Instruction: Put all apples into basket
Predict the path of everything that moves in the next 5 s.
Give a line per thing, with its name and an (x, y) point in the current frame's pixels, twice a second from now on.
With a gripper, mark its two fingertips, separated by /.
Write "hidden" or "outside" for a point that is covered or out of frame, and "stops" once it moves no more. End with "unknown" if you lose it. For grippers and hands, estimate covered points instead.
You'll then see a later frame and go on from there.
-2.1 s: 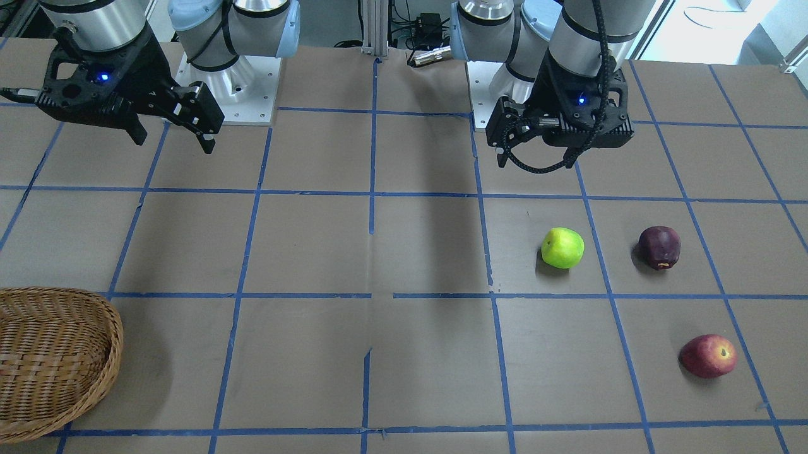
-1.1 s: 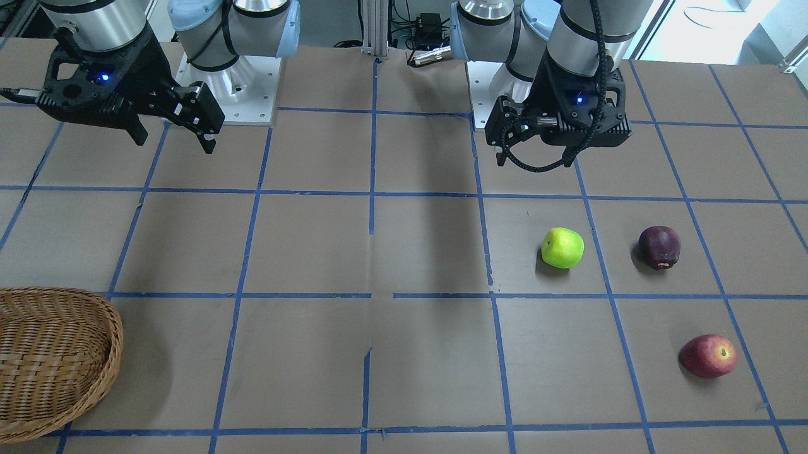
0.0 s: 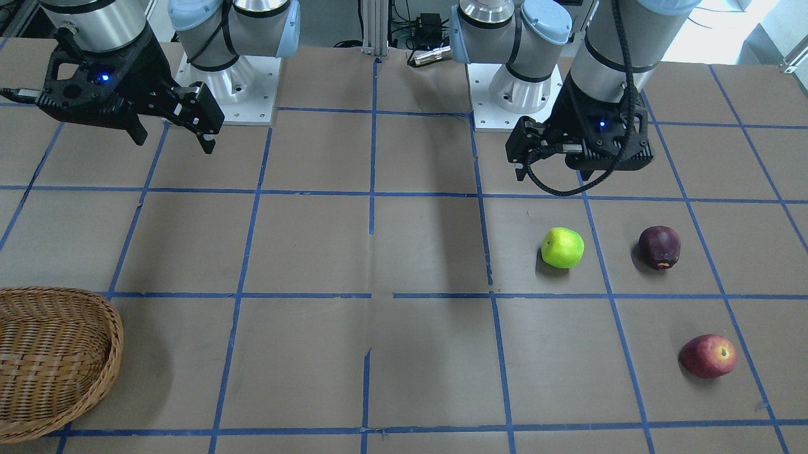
green apple: (563, 248) (563, 248) (563, 248) (563, 248) (556, 250) (488, 263) (419, 275) (372, 283) stops
robot's left gripper: (578, 177)/(520, 177) (601, 217)/(550, 216) (607, 243)/(562, 234) (589, 246)/(548, 236) (581, 249)/(547, 241) (559, 261)/(526, 259) (461, 277)/(427, 280) (389, 272)/(355, 274) (403, 273)/(357, 277) (493, 268)/(443, 271) (646, 252)/(594, 246)
robot's right gripper: (210, 150)/(148, 142) (210, 151)/(147, 142) (211, 150)/(149, 142) (211, 150)/(149, 142) (211, 150)/(148, 142) (210, 151)/(147, 143) (208, 152)/(146, 144) (207, 154)/(145, 145) (220, 167)/(162, 158) (250, 196)/(195, 189) (332, 233)/(280, 227)

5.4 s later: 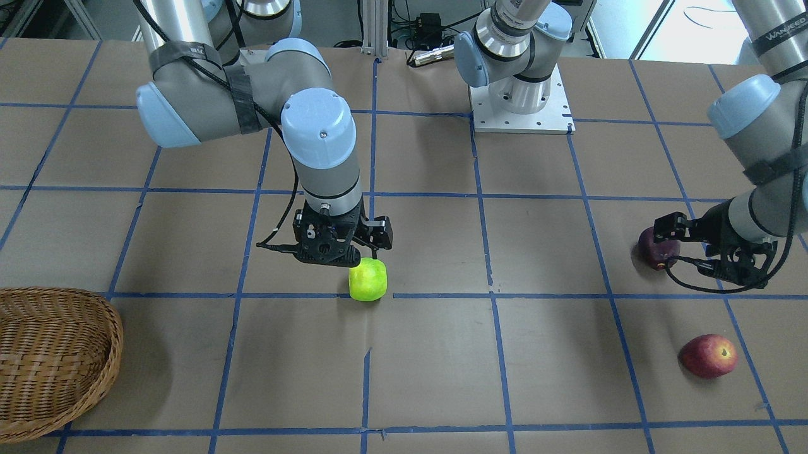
green apple: (367, 280) (367, 280) (342, 283) (264, 292) (186, 301) (48, 301) hidden hidden hidden hidden hidden
dark purple apple: (658, 247) (658, 247) (642, 250) (595, 259) (547, 268) (432, 291) (383, 298) (376, 299) stops
robot's left gripper: (702, 250)/(655, 238) (685, 246)/(643, 235) (672, 247)/(634, 236) (660, 257)/(624, 248) (573, 260)/(535, 258) (447, 284)/(406, 284) (396, 290)/(357, 288) (401, 288)/(354, 286) (479, 295)/(426, 295) (641, 316)/(588, 316) (725, 323)/(670, 319)
robot's right gripper: (373, 254)/(324, 249) (394, 271)/(348, 269) (391, 278)/(348, 275) (374, 281)/(339, 278) (241, 304)/(200, 295) (56, 298)/(8, 292) outside outside outside (73, 289)/(8, 289) (253, 260)/(194, 267)

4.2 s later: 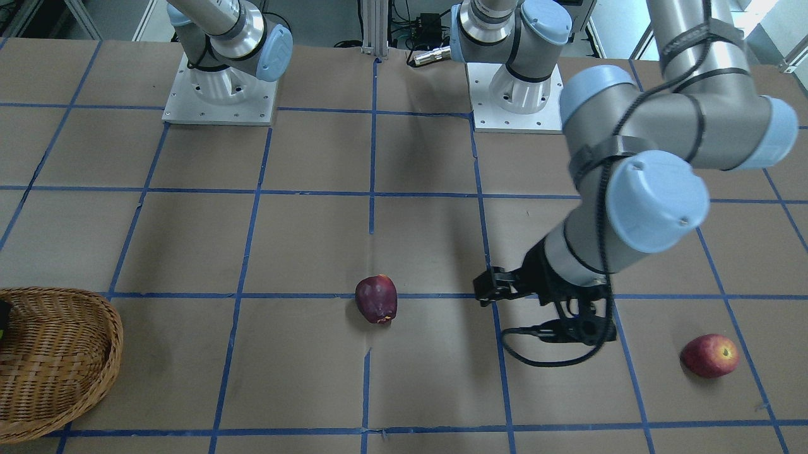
dark purple apple: (376, 299) (376, 299) (376, 299) (376, 299) (376, 299) (376, 299) (352, 303) (246, 315) (74, 330) (48, 341) (23, 351)
red apple: (708, 356) (708, 356) (708, 356) (709, 356) (710, 356) (712, 356) (701, 351) (651, 337) (561, 320) (482, 305) (403, 289)
robot's left gripper: (539, 300)/(486, 301) (678, 319)/(624, 319) (736, 327)/(682, 323) (742, 334)/(690, 328) (755, 358)/(704, 349) (744, 362)/(697, 353) (730, 364)/(692, 356) (676, 343)/(637, 337) (570, 325)/(528, 326) (437, 303)/(396, 307) (405, 287)/(368, 291)
robot's right gripper: (5, 323)/outside (134, 274)/(69, 277) (305, 259)/(249, 266) (384, 274)/(335, 280) (395, 283)/(348, 290) (399, 294)/(354, 301) (392, 295)/(353, 301) (278, 312)/(231, 310) (81, 339)/(30, 330) (20, 362)/outside (27, 359)/outside

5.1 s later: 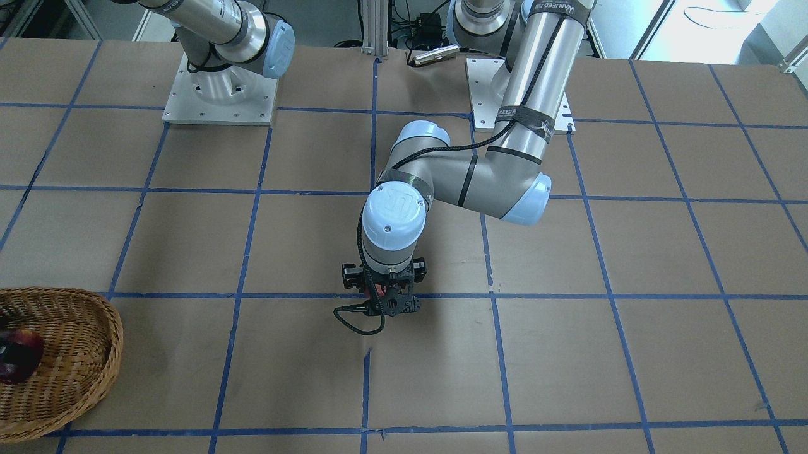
red apple: (380, 285) (377, 285) (375, 285) (375, 285) (375, 285) (375, 285) (321, 294) (247, 306) (172, 319) (103, 331) (36, 344)
robot's left gripper: (400, 284)/(363, 288) (397, 282)/(352, 287) (464, 261)/(415, 268) (526, 189)/(471, 185) (554, 167)/(496, 163) (568, 168)/(509, 167) (574, 170)/(514, 168) stops
robot's right gripper: (26, 358)/outside (47, 329)/outside (192, 311)/(133, 301) (336, 288)/(285, 274) (392, 283)/(347, 269) (399, 286)/(356, 272) (394, 288)/(360, 275) (363, 302)/(326, 285) (226, 323)/(184, 306) (111, 328)/(63, 318) (61, 342)/(13, 335)

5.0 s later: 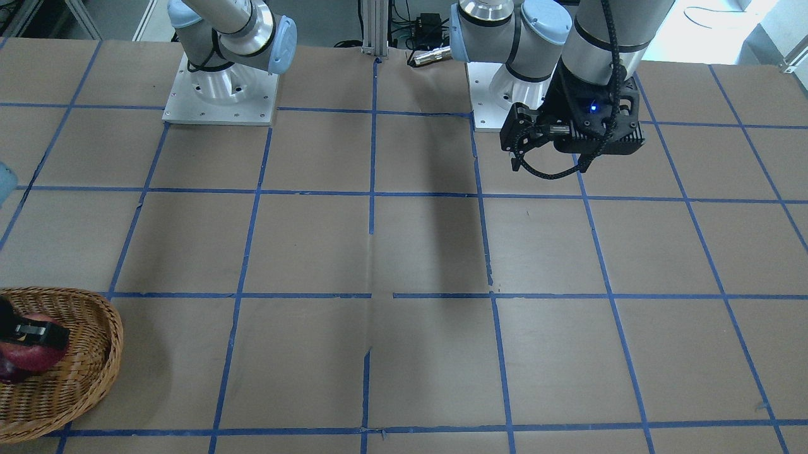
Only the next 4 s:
red apple: (35, 344) (41, 357) (46, 371) (49, 377) stops
robot's right gripper: (61, 342)/(13, 336) (73, 345)/(19, 339) (74, 318)/(15, 311) (133, 237)/(68, 228) (234, 174)/(169, 165) (231, 154)/(168, 146) (214, 146)/(152, 139) (217, 135)/(155, 127) (216, 129)/(155, 119)

